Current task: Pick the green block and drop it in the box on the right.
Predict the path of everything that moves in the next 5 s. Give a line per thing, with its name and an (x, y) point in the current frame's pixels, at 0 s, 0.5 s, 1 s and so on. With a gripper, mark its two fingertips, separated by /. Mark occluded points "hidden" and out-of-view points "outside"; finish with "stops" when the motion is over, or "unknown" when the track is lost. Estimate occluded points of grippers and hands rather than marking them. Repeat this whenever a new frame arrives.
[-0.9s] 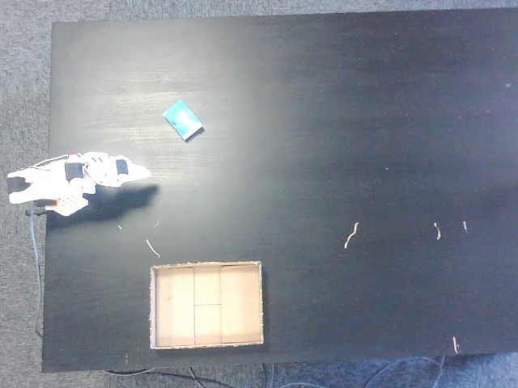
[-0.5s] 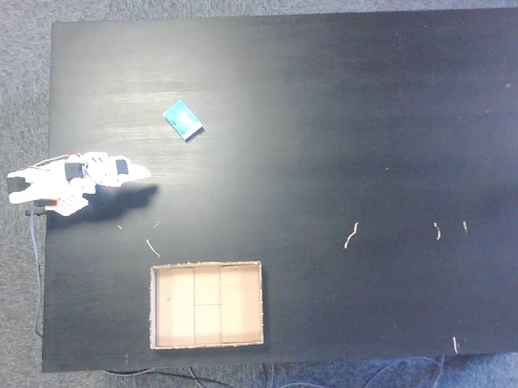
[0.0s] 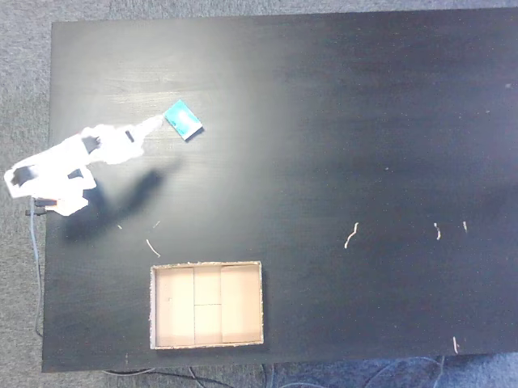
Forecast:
teal green block: (183, 120) (183, 120) (183, 122) (182, 123) (185, 172) (189, 233) (201, 297) (214, 291) stops
gripper: (143, 148)/(168, 124) (173, 138)/(201, 118) (169, 132)/(185, 116) (173, 130)/(192, 114) (177, 131)/(188, 121) (189, 212)/(201, 210) (199, 301)/(212, 302) (184, 286)/(223, 293) (154, 165)/(154, 165) (152, 166)/(152, 166) (153, 173)/(154, 172)

